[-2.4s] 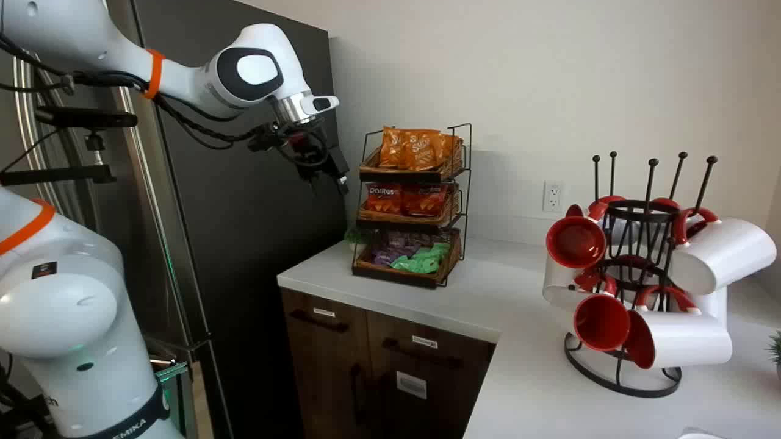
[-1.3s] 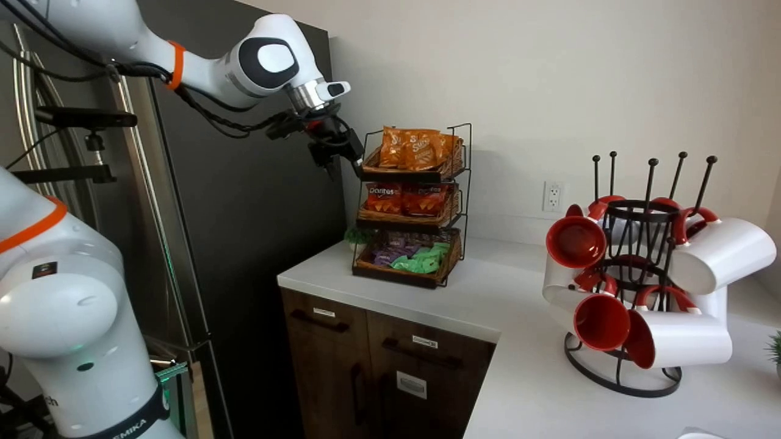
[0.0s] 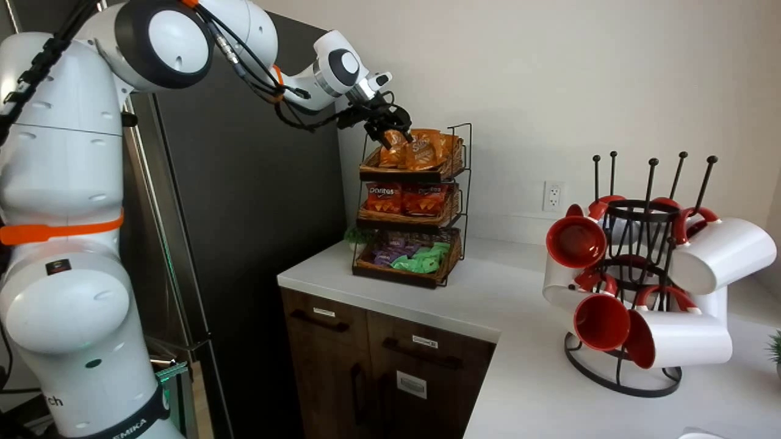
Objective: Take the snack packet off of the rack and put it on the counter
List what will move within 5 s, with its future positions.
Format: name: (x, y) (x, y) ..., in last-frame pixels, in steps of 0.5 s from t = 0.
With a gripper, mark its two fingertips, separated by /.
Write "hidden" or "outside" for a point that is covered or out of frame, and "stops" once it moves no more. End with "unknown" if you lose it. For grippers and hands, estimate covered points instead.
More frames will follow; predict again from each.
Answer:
orange Sun Chips bag: (417, 150) (417, 150) (417, 150) (417, 150) (417, 150) (417, 150) (417, 150) (418, 151) (416, 150) (411, 146) (405, 134)
gripper: (412, 141)/(392, 148) (412, 140)/(392, 147) (406, 142)/(386, 149) (409, 145)/(390, 152) (409, 148)/(401, 151) (408, 149)/(403, 151) (411, 150)/(403, 154) (409, 154)/(407, 155) (406, 152)/(406, 152) (397, 135)/(397, 136) (398, 113)/(398, 113)

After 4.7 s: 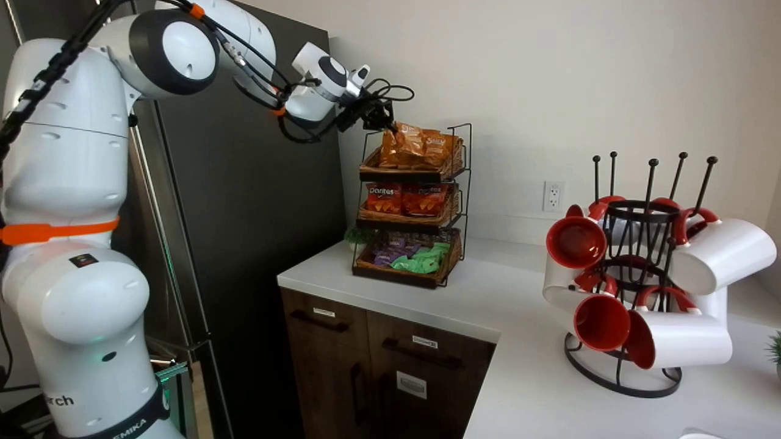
orange Sun Chips bag: (409, 144) (403, 129) (391, 139) (378, 150) (374, 169) (393, 207) (413, 245) (447, 308) (499, 397) hidden hidden
gripper: (398, 129)/(398, 129) (396, 105)/(396, 106) (389, 98)/(389, 99) (368, 112)/(368, 112) (360, 126)/(360, 126) (370, 119)/(370, 120) (401, 160)/(401, 160) (435, 258)/(435, 259) (481, 345)/(482, 345) (496, 382)/(506, 400) (455, 296)/(475, 342)

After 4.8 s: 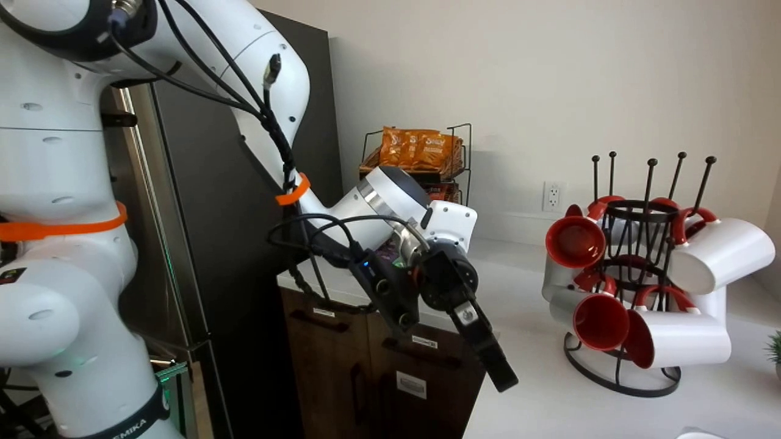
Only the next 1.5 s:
gripper: (491, 342)/(512, 380) (397, 222)/(411, 270) (338, 146)/(352, 186) (344, 126)/(351, 151)

